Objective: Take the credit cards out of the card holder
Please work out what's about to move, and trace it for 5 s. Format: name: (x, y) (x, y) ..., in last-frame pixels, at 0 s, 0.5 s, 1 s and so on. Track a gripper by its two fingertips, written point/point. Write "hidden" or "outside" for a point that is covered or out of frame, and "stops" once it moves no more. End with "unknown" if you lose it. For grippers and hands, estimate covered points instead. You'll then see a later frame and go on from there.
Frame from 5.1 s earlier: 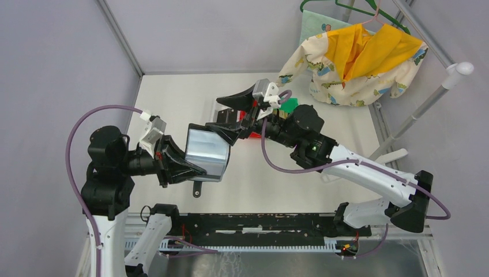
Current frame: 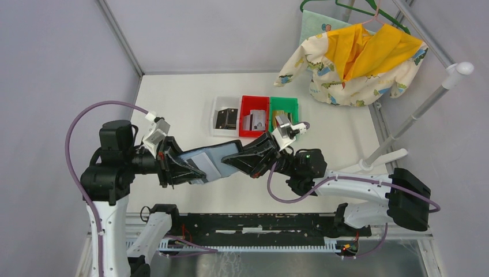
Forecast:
black card holder with clear sleeves: (210, 162) (209, 153) (209, 145) (210, 152) stops
white card with dark stripe: (205, 166) (204, 156) (204, 146) (205, 155) stops
robot's left gripper: (206, 171)/(206, 173) (205, 166)/(206, 168) (205, 153)/(206, 154) (207, 161)/(207, 162) stops
robot's right gripper: (222, 157)/(222, 157) (240, 131)/(243, 119) (226, 139)/(226, 130) (220, 155)/(219, 148) (217, 162)/(215, 156) (218, 165)/(216, 160) (216, 157)/(214, 151) (216, 157)/(214, 151) (217, 156)/(215, 150) (210, 155)/(210, 154) (215, 156)/(215, 156)

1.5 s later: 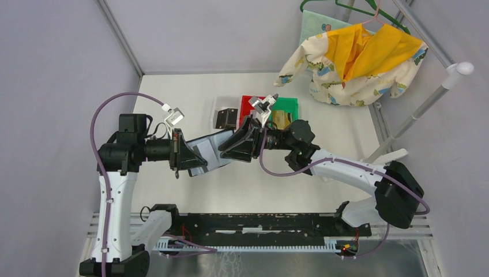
robot's right gripper: (220, 154)/(219, 148) (217, 161)/(215, 156) (218, 165)/(216, 160) (216, 157)/(214, 151) (216, 157)/(214, 151) (217, 156)/(215, 150) (210, 155)/(210, 154) (214, 156)/(214, 156) (220, 158)/(220, 158) (225, 158)/(223, 156) (221, 159)/(219, 156)

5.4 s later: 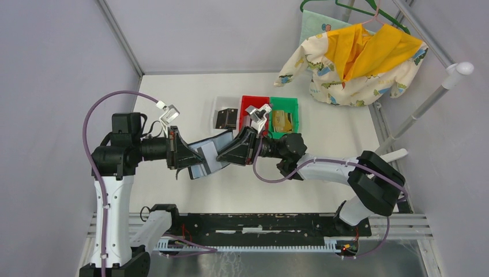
white card with dark stripe: (209, 158) (211, 159) (213, 160) (214, 160) (214, 160) (214, 160) (213, 160) (216, 161) stops
robot's right gripper: (216, 159)/(215, 157) (217, 158)/(217, 158) (219, 158)/(219, 158) (222, 158)/(222, 158) (225, 159)/(225, 159) (224, 163)/(221, 160) (216, 162)/(216, 162) (222, 163)/(222, 163) (225, 163)/(225, 163) (227, 164)/(225, 163) (221, 165)/(220, 164)

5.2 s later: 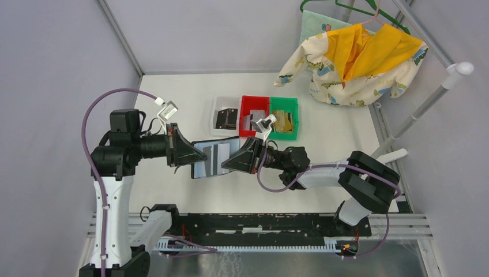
white card with dark stripe: (219, 160) (238, 148) (262, 125) (260, 116) (253, 116) (256, 119) (258, 119) (258, 119) hidden hidden hidden
robot's left gripper: (207, 156)/(207, 156) (206, 155)/(207, 156) (207, 157)/(207, 157) (206, 152)/(206, 153) (206, 153)/(206, 154) (206, 154)/(206, 155) (206, 155)/(206, 156) (206, 162)/(206, 163) (205, 165)/(206, 166) (203, 161)/(206, 170) (205, 166)/(205, 169)
robot's right gripper: (221, 163)/(221, 163) (235, 159)/(235, 159) (264, 130)/(264, 130) (261, 118)/(261, 118) (252, 118)/(252, 118) (257, 115)/(263, 114) (253, 91)/(270, 79) (225, 146)/(221, 120) (214, 164)/(206, 145) (211, 156)/(211, 156) (215, 150)/(215, 150)

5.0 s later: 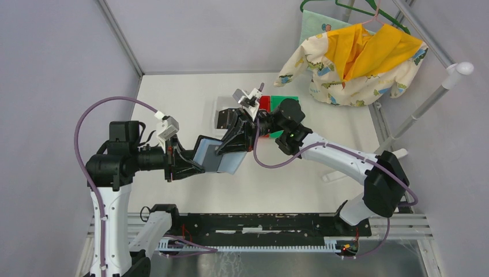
robot's right gripper: (215, 150)/(215, 150) (218, 148)/(218, 148) (219, 150)/(219, 150) (225, 161)/(219, 148) (225, 156)/(225, 156) (225, 157)/(225, 157) (231, 160)/(225, 148) (220, 152)/(220, 152) (221, 154)/(221, 154) stops

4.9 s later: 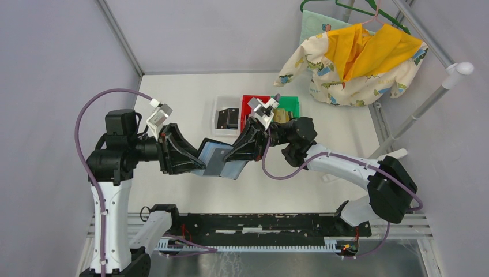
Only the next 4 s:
black card holder with clear sleeves: (219, 159) (219, 159) (219, 159) (215, 160) (212, 160) (211, 157) (209, 153) stops
robot's left gripper: (207, 159)/(206, 165) (207, 159)/(207, 162) (206, 154)/(207, 157) (206, 153)/(208, 158) (208, 160)/(208, 162) (207, 156)/(207, 156) (204, 150)/(204, 151) (197, 145)/(197, 146) (195, 144)/(196, 145)
robot's right gripper: (223, 157)/(223, 157) (223, 157)/(223, 157) (223, 158)/(223, 158) (218, 160)/(218, 160) (214, 161)/(213, 160) (219, 161)/(216, 155) (220, 157)/(220, 157) (213, 149)/(213, 149) (211, 148)/(211, 148)

